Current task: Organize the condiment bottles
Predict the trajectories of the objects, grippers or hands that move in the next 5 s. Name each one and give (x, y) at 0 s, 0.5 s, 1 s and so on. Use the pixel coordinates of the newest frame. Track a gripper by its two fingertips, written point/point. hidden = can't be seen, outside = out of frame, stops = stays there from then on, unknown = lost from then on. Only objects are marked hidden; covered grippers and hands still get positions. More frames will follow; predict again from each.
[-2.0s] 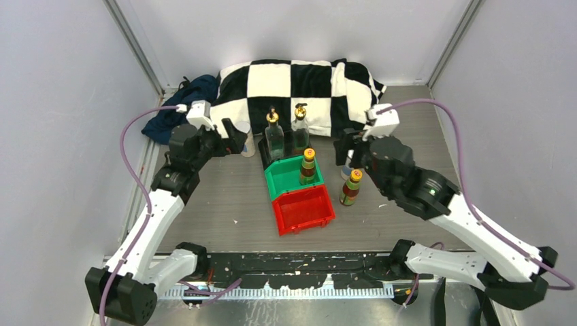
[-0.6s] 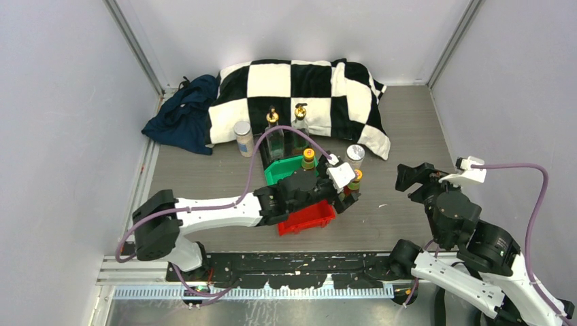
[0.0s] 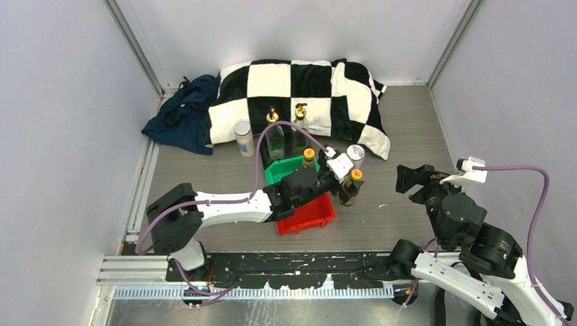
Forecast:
yellow-capped sauce bottle: (351, 188) (351, 188) (351, 188) (351, 188) (351, 188) (347, 184) (326, 167) (308, 159) (293, 160) (285, 161) (284, 161)
robot's left gripper: (344, 155)/(363, 180) (345, 157)/(363, 181) (347, 160)/(364, 181) (360, 167)/(363, 171) (360, 166)/(365, 174) (360, 163)/(365, 172) (344, 139)/(351, 148) (303, 138)/(312, 145) (289, 139)/(298, 145) (283, 138)/(292, 143) (279, 136)/(288, 141)
robot's right gripper: (398, 165)/(422, 171) (396, 164)/(421, 169) (394, 164)/(418, 169) (393, 164)/(417, 170) (393, 165)/(417, 170) (396, 163)/(420, 169) (396, 163)/(421, 169) (390, 164)/(415, 168) (388, 164)/(413, 168) (385, 163)/(410, 166) (380, 163)/(406, 166)

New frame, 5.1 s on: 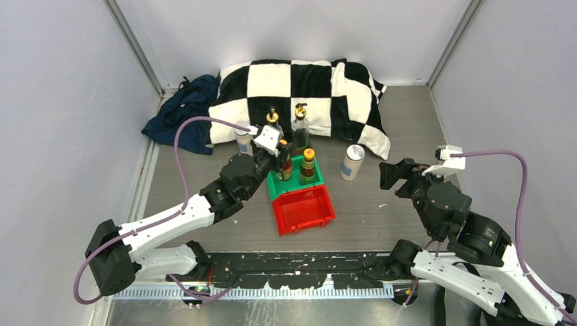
yellow-capped sauce bottle: (284, 161) (286, 165) (287, 168) (287, 170) stops
robot's left gripper: (280, 137)/(289, 141) (283, 140)/(292, 144) (283, 143)/(292, 147) (283, 145)/(292, 149) (284, 148)/(293, 152) (285, 149)/(293, 154) (286, 150)/(294, 154) (285, 150)/(293, 154) (281, 146)/(299, 155) (277, 142)/(297, 153) (250, 125)/(277, 134)

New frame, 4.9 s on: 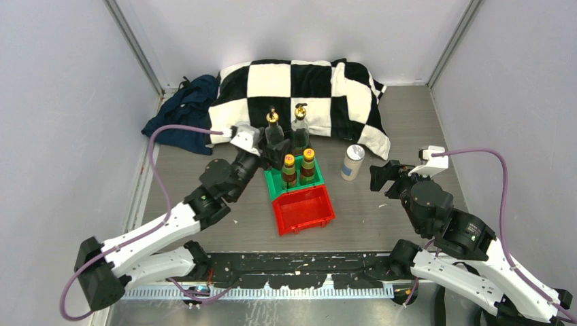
robot's left gripper: (263, 128)/(287, 138) (236, 130)/(268, 136) (220, 117)/(251, 117) (219, 109)/(247, 108) (221, 115)/(247, 113) (219, 133)/(243, 129) (216, 133)/(240, 132) (227, 126)/(249, 132) (234, 123)/(255, 132) stops
robot's right gripper: (370, 166)/(396, 168) (362, 162)/(388, 162) (357, 159)/(384, 160) (355, 160)/(383, 159) (355, 160)/(383, 160) (354, 159)/(381, 159) (353, 160)/(380, 159) (352, 161)/(379, 161) stops

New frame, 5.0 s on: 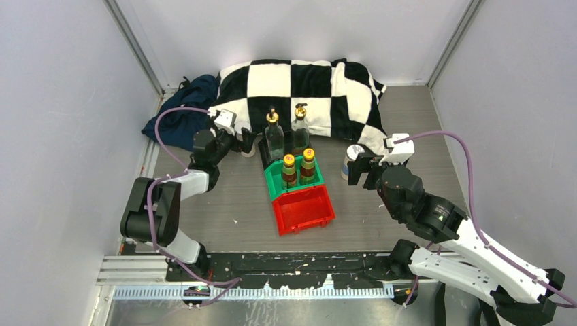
silver-lidded spice jar: (244, 139) (244, 139) (244, 139) (244, 139) (244, 139) (244, 138) (242, 135) (237, 136) (231, 143) (229, 152) (229, 164)
robot's left gripper: (235, 124)/(255, 132) (235, 125)/(255, 133) (236, 121)/(255, 129) (237, 121)/(255, 128) (239, 119)/(252, 124) (238, 119)/(252, 124) (236, 118)/(249, 122) (229, 115)/(244, 119) (222, 119)/(237, 124) (221, 133)/(237, 139) (222, 145)/(238, 151)

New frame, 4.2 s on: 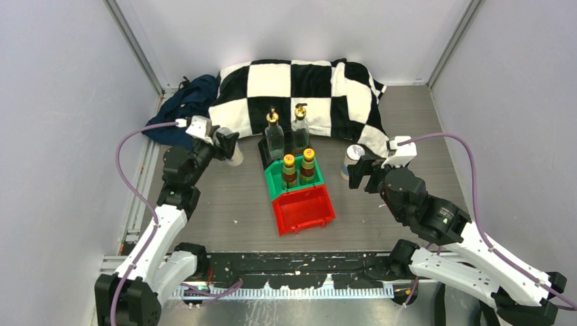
silver-lidded spice jar: (229, 146) (229, 158) (230, 170) (230, 182) (237, 181) (245, 181) (252, 181) (264, 184) (275, 189) (287, 195) (295, 198)
robot's left gripper: (220, 126)/(236, 132) (220, 140)/(236, 146) (223, 151)/(238, 158) (222, 160)/(237, 167) (225, 167)/(240, 175) (235, 168)/(249, 176) (252, 157)/(265, 168) (267, 159)/(280, 173) (276, 166)/(288, 182) (287, 173)/(299, 189) (298, 176)/(310, 193)
robot's right gripper: (348, 166)/(375, 164) (348, 169)/(375, 167) (349, 170)/(376, 169) (348, 172)/(376, 170) (350, 173)/(377, 172) (350, 173)/(377, 172) (349, 174)/(377, 172) (347, 174)/(376, 171) (348, 161)/(378, 159) (363, 147)/(394, 151) (370, 143)/(400, 149)

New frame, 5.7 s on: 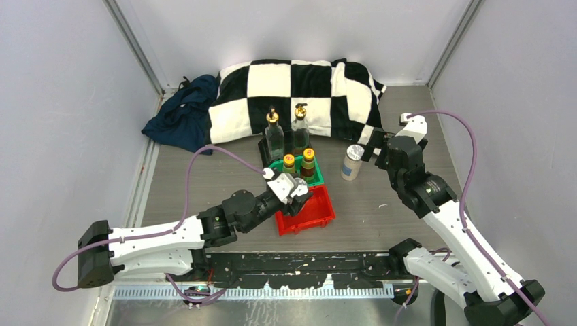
robot's left gripper: (299, 174)/(312, 190) (297, 175)/(311, 190) (297, 178)/(310, 192) (297, 183)/(310, 196) (297, 184)/(310, 197) stops

